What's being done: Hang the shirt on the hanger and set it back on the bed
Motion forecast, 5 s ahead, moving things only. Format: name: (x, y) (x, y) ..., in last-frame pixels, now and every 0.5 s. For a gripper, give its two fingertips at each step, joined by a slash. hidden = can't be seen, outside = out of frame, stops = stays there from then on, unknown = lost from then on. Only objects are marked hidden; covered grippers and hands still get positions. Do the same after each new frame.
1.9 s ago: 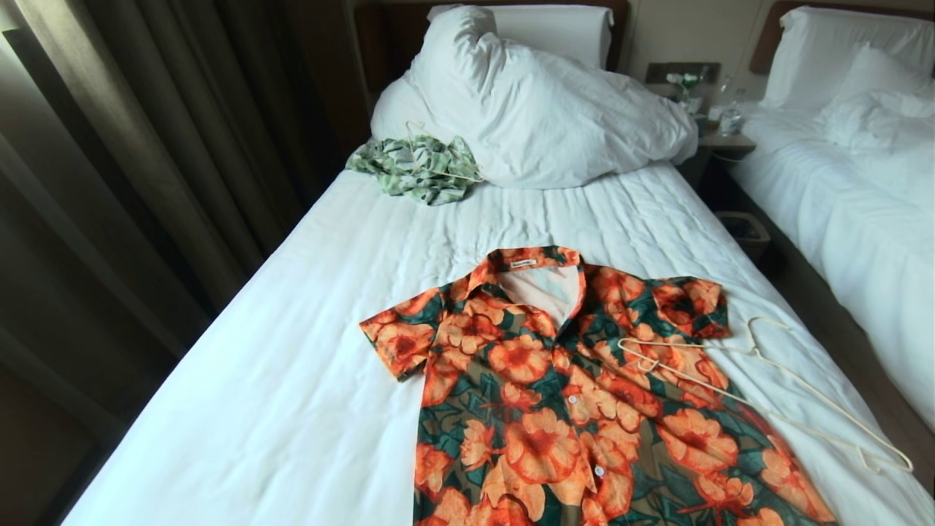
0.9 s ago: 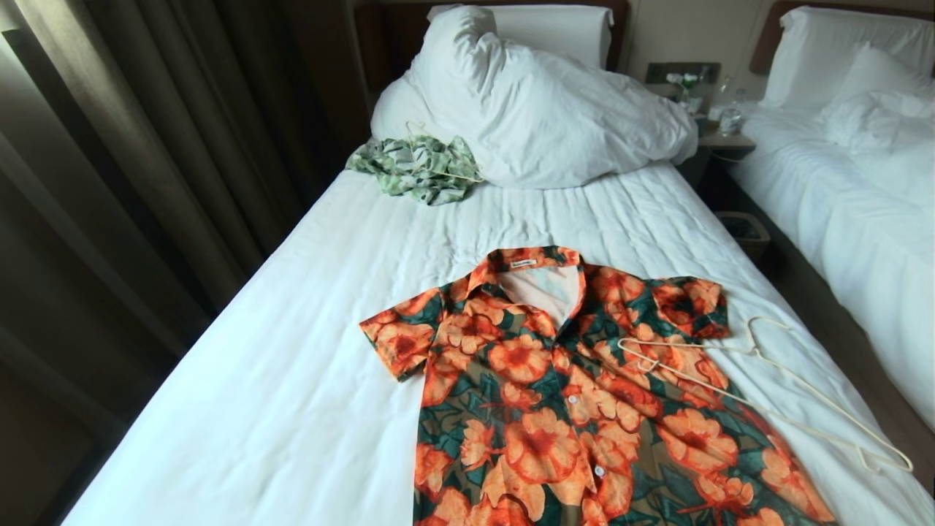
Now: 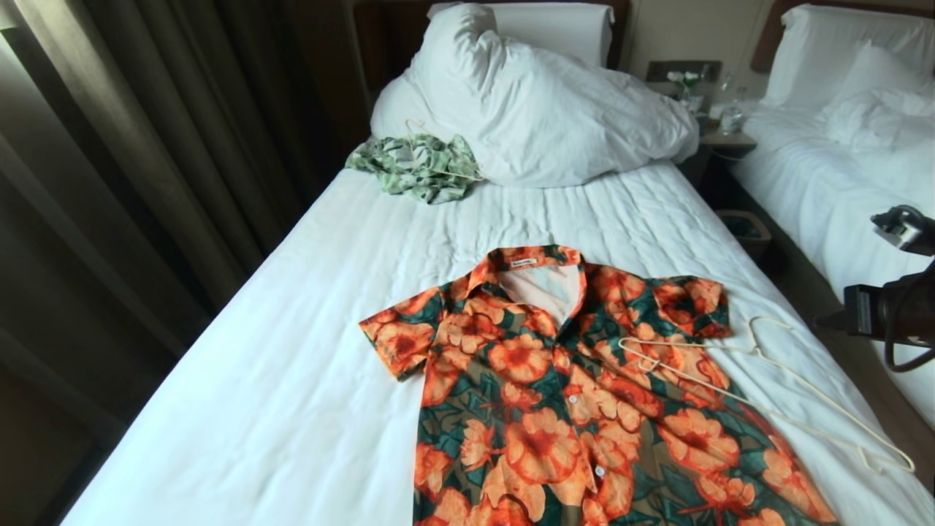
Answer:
cream wire hanger: (770, 387) (770, 387) (770, 387) (770, 387) (770, 387) (769, 387) (762, 389) (760, 389) (767, 385) (777, 380) (798, 374)
robot's right gripper: (809, 316)/(811, 316) (804, 355)/(804, 355) (809, 378)/(809, 378) (840, 386)/(842, 387) (827, 394)/(838, 400) (799, 375)/(802, 386) (771, 377)/(775, 387) (757, 394)/(764, 394) (758, 392)/(761, 392) (782, 379)/(783, 379) (807, 366)/(807, 366)

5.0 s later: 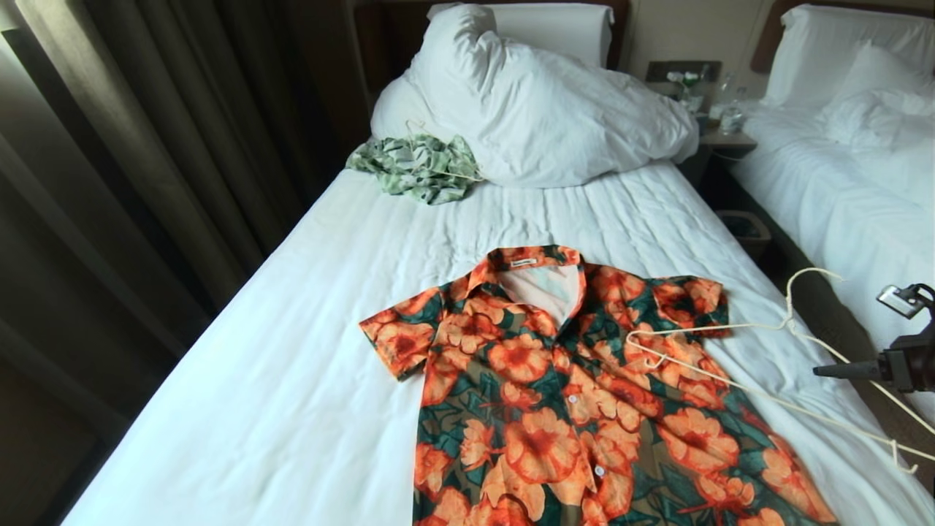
cream wire hanger: (798, 374) (807, 352) (808, 311) (828, 299) (848, 286) (868, 265) (886, 233) (892, 224) (897, 215) (899, 218) (909, 218)
robot's left gripper: outside outside outside outside outside (132, 514)/(134, 515) (319, 372)/(320, 372) (441, 300)/(442, 300) (457, 298)/(486, 296) (469, 296)/(509, 294) (476, 288)/(520, 284)
robot's right gripper: (807, 366)/(807, 366) (821, 347)/(822, 346) (822, 312)/(821, 310) (829, 315)/(828, 312) (871, 318)/(869, 314) (894, 287)/(893, 284) (906, 246)/(905, 244) (906, 228)/(905, 226) (909, 227)/(909, 225) (910, 232)/(909, 230) (923, 234)/(922, 232)

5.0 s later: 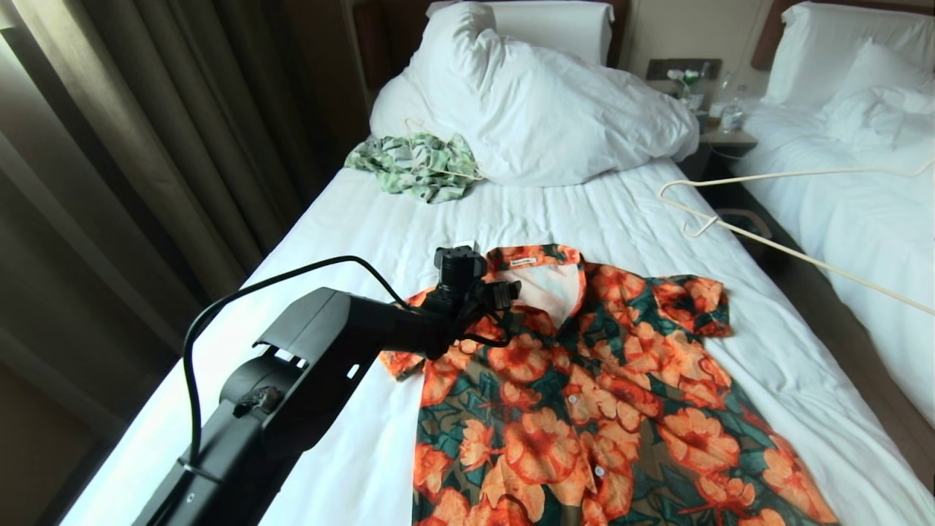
cream wire hanger: (909, 218) (909, 218) (909, 219) (903, 231) (865, 254) (783, 281) (725, 286) (682, 286) (671, 276) (694, 273) (703, 272)
robot's left gripper: (476, 288)/(520, 284) (479, 296)/(520, 293) (502, 290)/(503, 290) (495, 301)/(496, 301) (510, 277)/(511, 277) (531, 264)/(532, 264) (540, 271)/(541, 271) (553, 272)/(554, 272) (575, 285)/(577, 285) (536, 245)/(537, 246) (507, 249)/(508, 249)
robot's right gripper: (923, 234)/(922, 232) (926, 232)/(925, 230) (926, 233)/(925, 231) (921, 241)/(921, 239) (895, 268)/(894, 267) (804, 287)/(803, 285) (751, 286)/(751, 284) (703, 285)/(703, 283) (691, 272)/(690, 270) (716, 272)/(715, 269) (725, 272)/(725, 269)

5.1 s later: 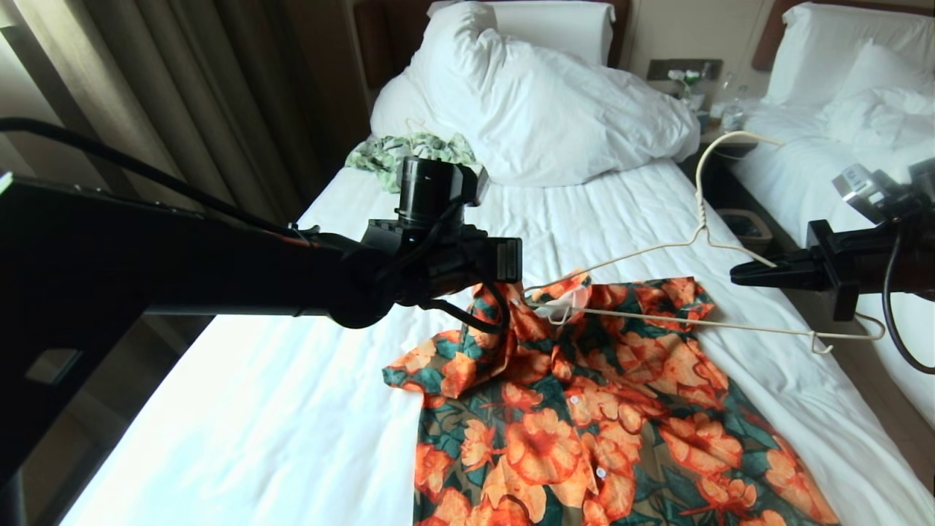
orange floral shirt: (587, 409) (587, 409) (587, 409) (587, 408) (593, 407) (601, 406) (610, 408) (614, 411) (615, 412) (608, 412) (605, 412)
cream wire hanger: (704, 272) (703, 272) (680, 277) (662, 265) (646, 274) (643, 283) (652, 294) (661, 301) (668, 306) (674, 309) (679, 308)
robot's left gripper: (507, 252)/(508, 252) (506, 259)/(507, 259) (514, 253)/(515, 253) (544, 250)/(546, 250) (578, 227)/(579, 227) (667, 246)/(669, 246) (708, 265)/(710, 266) (780, 292)/(783, 293) (784, 291)/(791, 296) (712, 232)/(807, 286) (668, 248)/(793, 337)
robot's right gripper: (726, 272)/(726, 269) (724, 269)/(723, 267) (704, 276)/(704, 273) (683, 263)/(683, 261) (660, 271)/(660, 269) (670, 285)/(669, 282) (677, 302)/(675, 298) (673, 319)/(671, 315) (674, 316)/(673, 312) (685, 326)/(683, 322) (690, 320)/(688, 316)

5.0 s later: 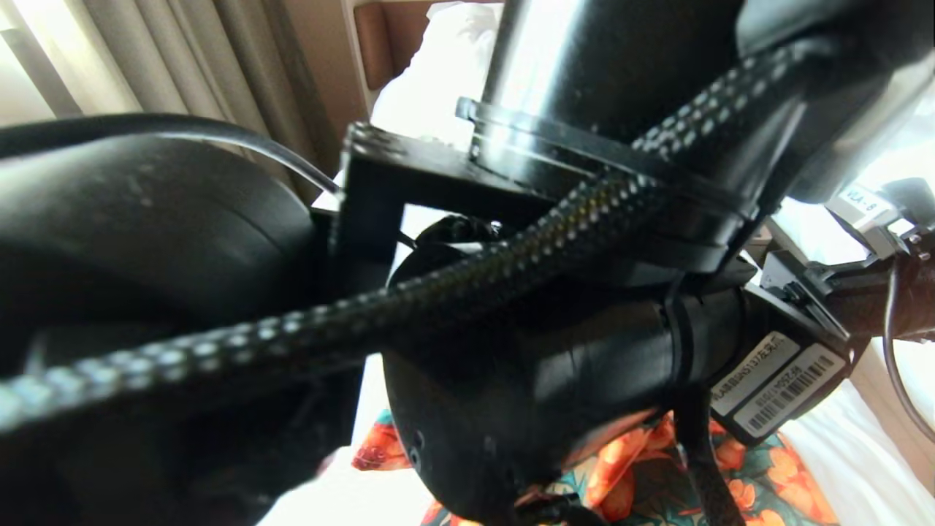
cream wire hanger: (679, 308) (682, 307) (682, 303) (685, 297) (685, 294) (688, 298) (691, 301) (693, 297) (695, 298) (691, 296) (688, 295)
robot's left gripper: (668, 248)/(793, 337) (647, 259)/(777, 359) (569, 221)/(694, 309) (555, 327)/(557, 328) (568, 330)/(605, 354) (579, 306)/(662, 359) (570, 263)/(666, 325) (556, 257)/(649, 323) (523, 255)/(606, 313) (538, 253)/(622, 317) (553, 256)/(635, 321)
robot's right gripper: (690, 320)/(688, 316) (701, 313)/(699, 309) (701, 311)/(699, 307) (704, 302)/(702, 299) (705, 301)/(703, 297) (705, 303)/(704, 299) stops

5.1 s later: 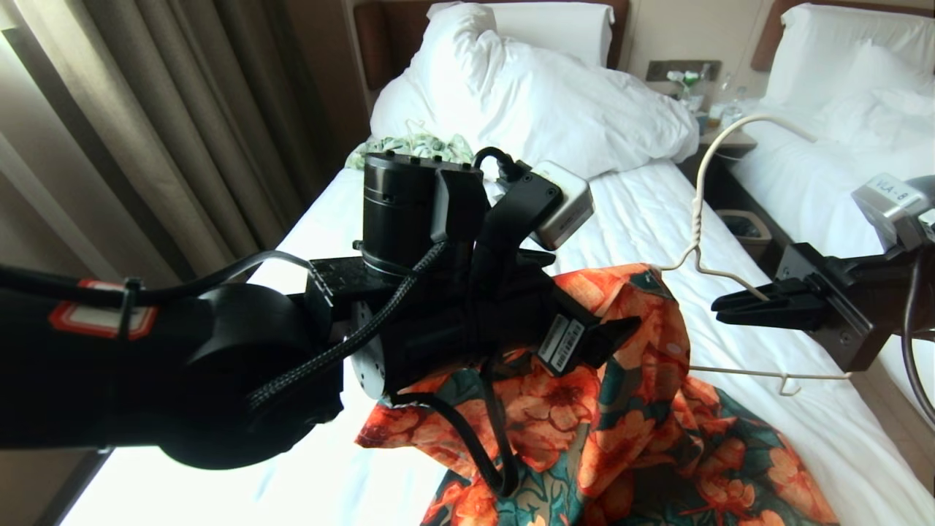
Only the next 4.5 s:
orange floral shirt: (605, 418) (605, 418) (600, 426) (593, 425) (584, 424) (556, 399) (520, 380) (518, 376) (513, 365) (505, 352)
cream wire hanger: (687, 295) (681, 297) (678, 304) (675, 300) (662, 288) (550, 192) (514, 155) (513, 150) (501, 128) (489, 113)
robot's left gripper: (551, 258)/(631, 322) (565, 275)/(614, 315) (580, 298)/(588, 304) (574, 287)/(582, 293) (565, 285)/(573, 292) (518, 234)/(524, 237) (488, 204)/(494, 207) (487, 200)/(493, 202) (480, 181)/(486, 183) (468, 163)/(474, 164)
robot's right gripper: (708, 307)/(706, 304) (703, 309)/(701, 305) (706, 304)/(704, 301) (719, 312)/(705, 289) (786, 349)/(750, 287) (885, 383)/(862, 330) (909, 384)/(908, 383) (910, 396)/(910, 395) (869, 368)/(869, 368) (827, 323)/(828, 323)

